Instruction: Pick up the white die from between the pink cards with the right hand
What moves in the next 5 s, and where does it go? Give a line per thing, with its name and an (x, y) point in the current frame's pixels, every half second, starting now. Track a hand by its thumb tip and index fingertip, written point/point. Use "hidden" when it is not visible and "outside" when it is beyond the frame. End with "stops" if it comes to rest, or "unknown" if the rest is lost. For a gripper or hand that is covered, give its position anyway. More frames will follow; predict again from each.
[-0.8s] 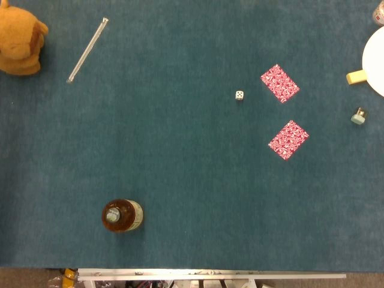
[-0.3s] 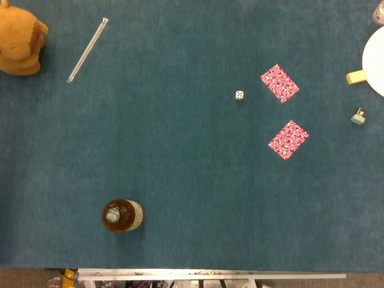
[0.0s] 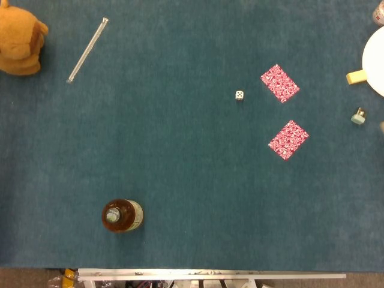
white die: (239, 95) (239, 95) (239, 95) (239, 95) (239, 95) (239, 95) (239, 96) (248, 93) (276, 105) (281, 110) (245, 97)
robot hand: (382, 124)/(383, 103) (313, 106)/(314, 85) (274, 103)/(272, 84) (250, 103)/(247, 86) (243, 102)/(241, 87) (240, 101)/(239, 89) (238, 101)/(238, 91) (247, 98)/(246, 88) (275, 111)/(274, 100) (283, 116)/(281, 102) (269, 97)/(265, 46)

